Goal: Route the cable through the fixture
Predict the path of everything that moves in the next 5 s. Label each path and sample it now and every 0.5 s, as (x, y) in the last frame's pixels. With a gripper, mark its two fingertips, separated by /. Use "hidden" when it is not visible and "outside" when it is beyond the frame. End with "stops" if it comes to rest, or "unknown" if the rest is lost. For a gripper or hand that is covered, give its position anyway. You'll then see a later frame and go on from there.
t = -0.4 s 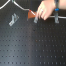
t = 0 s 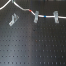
white cable with colored tape marks: (30, 11) (29, 12) (28, 13) (28, 14) (28, 15) (28, 15) (28, 15) (28, 15) (28, 14) stops
robot gripper: (13, 3)/(14, 3) (12, 8)/(14, 8) (12, 14)/(13, 14) (12, 16)/(13, 16) (11, 15)/(13, 15) (12, 14)/(13, 14) (12, 13)/(14, 13) (13, 12)/(14, 12) (13, 11)/(14, 11) (13, 12)/(14, 12) (13, 13)/(14, 13)

